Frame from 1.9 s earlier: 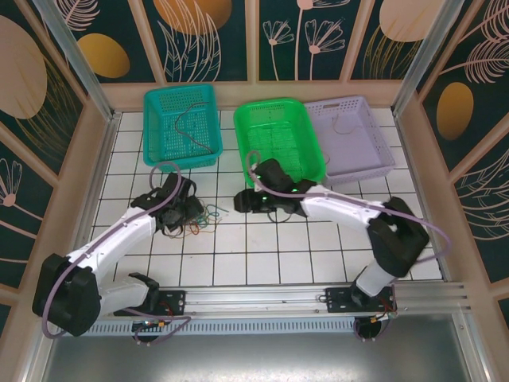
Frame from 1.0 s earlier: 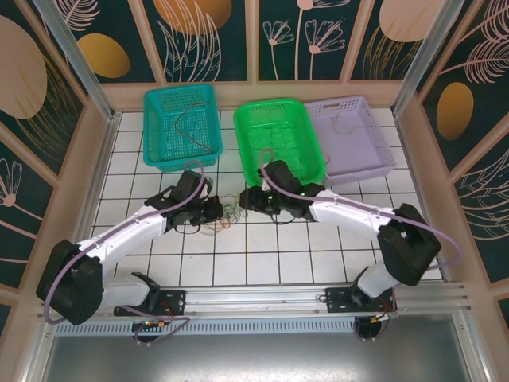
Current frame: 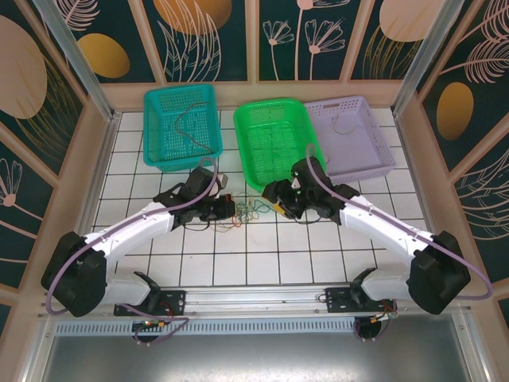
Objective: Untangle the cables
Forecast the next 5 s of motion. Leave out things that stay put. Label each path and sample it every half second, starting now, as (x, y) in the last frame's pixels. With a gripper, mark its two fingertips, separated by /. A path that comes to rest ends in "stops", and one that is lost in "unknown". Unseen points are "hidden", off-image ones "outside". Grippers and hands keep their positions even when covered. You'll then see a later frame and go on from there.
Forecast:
green cable: (256, 208) (252, 206) (251, 205) (254, 206) (261, 197) (264, 194) (260, 202) (254, 213) (255, 214) (255, 213) (260, 210)
yellow cable: (238, 212) (239, 211) (241, 210) (239, 211) (226, 209) (224, 208) (217, 215) (208, 224) stops
tangle of red and multicoloured cables: (231, 216) (232, 215) (232, 214) (230, 214) (216, 212) (213, 212) (206, 217) (199, 223) stops
robot's left gripper: (234, 210)/(234, 210) (236, 207)/(236, 207) (236, 207)/(236, 207) (236, 207)/(236, 207) (212, 204)/(212, 204) (213, 205)/(213, 205) (193, 218)/(206, 217) (210, 216)/(225, 208) (208, 240)/(216, 222) (224, 229)/(227, 212) (225, 237)/(226, 231)
robot's right gripper: (263, 197)/(274, 206) (260, 204)/(272, 206) (263, 206)/(277, 207) (266, 210)/(273, 210) (307, 194)/(308, 194) (328, 182)/(328, 183) (294, 213)/(294, 213) stops

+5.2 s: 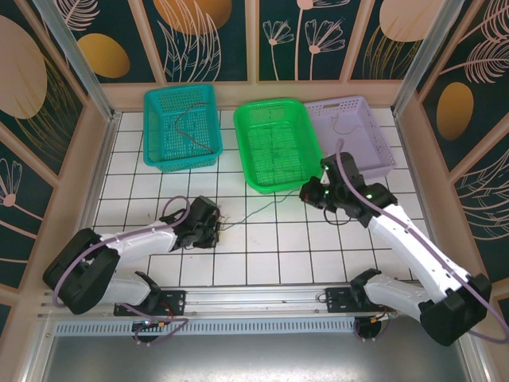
green cable: (262, 208) (324, 163) (318, 150) (271, 122) (256, 131) (253, 133) (254, 132) (250, 139) (240, 158) (241, 164) (262, 163)
yellow cable: (208, 222) (212, 208) stops
tangle of red and multicoloured cables: (201, 222) (202, 212) (199, 209) stops
robot's left gripper: (218, 233)/(218, 229) (200, 227)/(201, 223) (201, 204)/(206, 187) (206, 186)/(211, 165) (221, 175)/(227, 154) (227, 178)/(235, 160) (233, 170)/(239, 160) (208, 152)/(208, 151) (170, 128)/(170, 128) (168, 127)/(168, 127) (180, 125)/(182, 117)
robot's right gripper: (303, 193)/(303, 193) (342, 151)/(342, 151) (342, 128)/(343, 128) (321, 98)/(322, 98) (300, 115)/(300, 115) (293, 120)/(293, 120) (294, 120)/(294, 120) (310, 135)/(310, 136) (308, 191)/(308, 191) (304, 200)/(304, 200) (307, 184)/(307, 185)

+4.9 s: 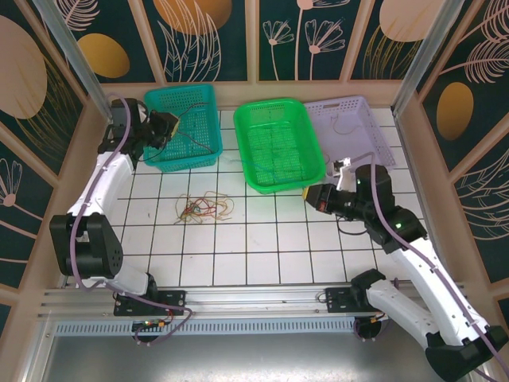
green cable: (256, 167) (286, 145) (293, 78) (268, 127) (270, 144) (274, 148) (278, 150) (282, 151) (281, 148) (282, 145) (284, 142)
robot's left gripper: (175, 124)/(176, 121) (188, 131)/(194, 117) (200, 155)/(206, 143) (197, 169)/(203, 157) (197, 170)/(203, 158) (197, 174)/(203, 161) (196, 175)/(202, 163) (196, 177)/(202, 165) stops
robot's right gripper: (304, 193)/(304, 193) (331, 130)/(331, 130) (333, 85)/(333, 86) (305, 132)/(305, 132) (302, 147)/(306, 153) (299, 147)/(310, 161) (322, 150)/(334, 161) (333, 165)/(337, 169) (321, 159)/(321, 159) (309, 169)/(309, 169) (302, 157)/(315, 161)

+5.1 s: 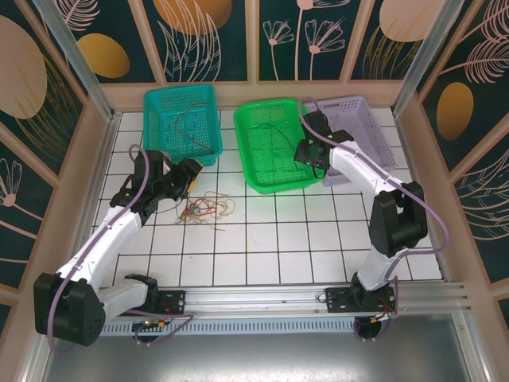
yellow cable: (213, 208) (213, 208) (213, 208) (213, 208) (228, 205) (257, 201) (255, 198) (221, 202) (237, 219) (240, 222) (242, 221)
tangle of red and multicoloured cables: (198, 209) (198, 209) (198, 209) (198, 209) (215, 209) (251, 207) (252, 206) (207, 212) (208, 216) stops
robot's left gripper: (195, 180)/(201, 168) (182, 204)/(190, 190) (176, 233)/(186, 219) (183, 227)/(190, 217) (177, 221)/(177, 221) (175, 216)/(178, 213) (209, 197)/(218, 186) (189, 197)/(196, 184) (198, 221)/(207, 208) (209, 217)/(220, 205) (221, 214)/(227, 203)
robot's right gripper: (303, 156)/(317, 160) (289, 153)/(303, 155) (237, 210)/(251, 209) (226, 203)/(233, 204) (238, 191)/(238, 191) (279, 163)/(279, 163) (245, 169)/(245, 169) (242, 188)/(242, 188) (259, 214)/(260, 214) stops

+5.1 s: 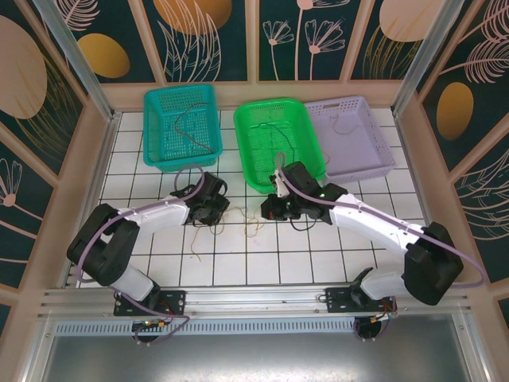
yellow cable: (243, 221) (258, 211) (281, 194) (303, 178) (328, 164) (292, 153) (278, 151) (268, 173) (257, 209) (252, 230) (255, 230)
tangle of red and multicoloured cables: (208, 216) (200, 216) (191, 218) (189, 217) (188, 216) (185, 210) stops
robot's left gripper: (221, 214)/(225, 206) (205, 216)/(208, 211) (195, 218)/(199, 212) (189, 219)/(194, 211) (183, 217)/(193, 205) (188, 180)/(199, 162) (214, 190)/(219, 174) (199, 204)/(202, 188) (199, 223)/(206, 208) (212, 232)/(221, 221) (220, 258)/(227, 243)
robot's right gripper: (262, 213)/(262, 213) (289, 197)/(289, 197) (321, 177)/(321, 177) (356, 143)/(357, 143) (362, 128)/(362, 128) (308, 118)/(308, 118) (298, 111)/(298, 112) (265, 128)/(265, 129) (264, 197)/(264, 197) (278, 208)/(278, 208) (283, 208)/(283, 208)

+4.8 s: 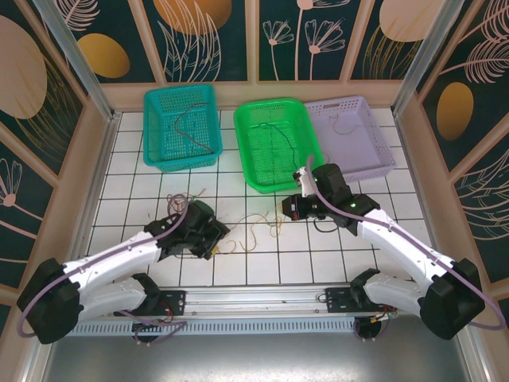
yellow cable: (254, 230) (257, 230) (264, 226) (266, 217) (268, 210) (268, 209) (269, 209) (270, 205) (274, 198) stops
robot's left gripper: (218, 246)/(226, 234) (229, 258)/(234, 245) (223, 241)/(223, 241) (231, 192)/(231, 192) (251, 171)/(251, 171) (256, 168)/(256, 168) (258, 168)/(258, 168) (259, 169)/(259, 169) (246, 184)/(252, 175) (245, 242)/(256, 236) (254, 240)/(265, 236)
robot's right gripper: (281, 207)/(281, 207) (284, 210)/(285, 210) (289, 209)/(289, 209) (296, 197)/(305, 199) (280, 172)/(286, 179) (261, 164)/(264, 172) (264, 158)/(265, 161) (269, 159)/(269, 159) (283, 127)/(284, 127) (290, 137)/(290, 137) (299, 138)/(299, 138)

